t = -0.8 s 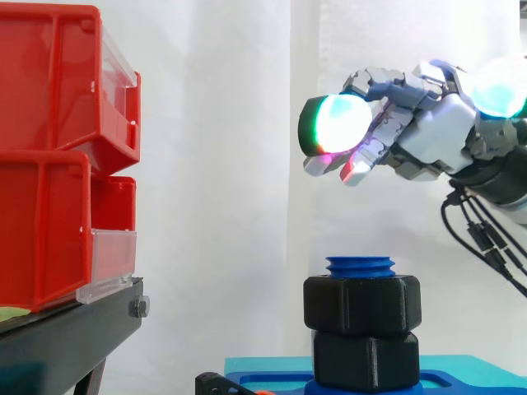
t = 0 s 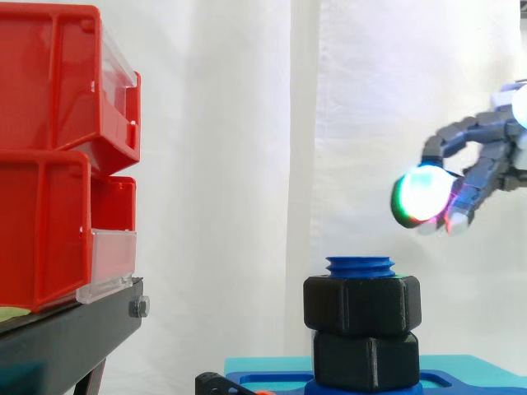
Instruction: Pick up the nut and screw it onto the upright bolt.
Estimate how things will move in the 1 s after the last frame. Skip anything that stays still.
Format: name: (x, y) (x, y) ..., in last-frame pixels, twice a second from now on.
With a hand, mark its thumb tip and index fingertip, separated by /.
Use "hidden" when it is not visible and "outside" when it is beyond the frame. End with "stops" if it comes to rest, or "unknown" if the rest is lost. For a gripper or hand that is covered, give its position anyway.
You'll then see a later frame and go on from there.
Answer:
robot hand with glowing fingertips: (525, 105)/(414, 200) (525, 156)/(481, 224) (525, 181)/(498, 230)

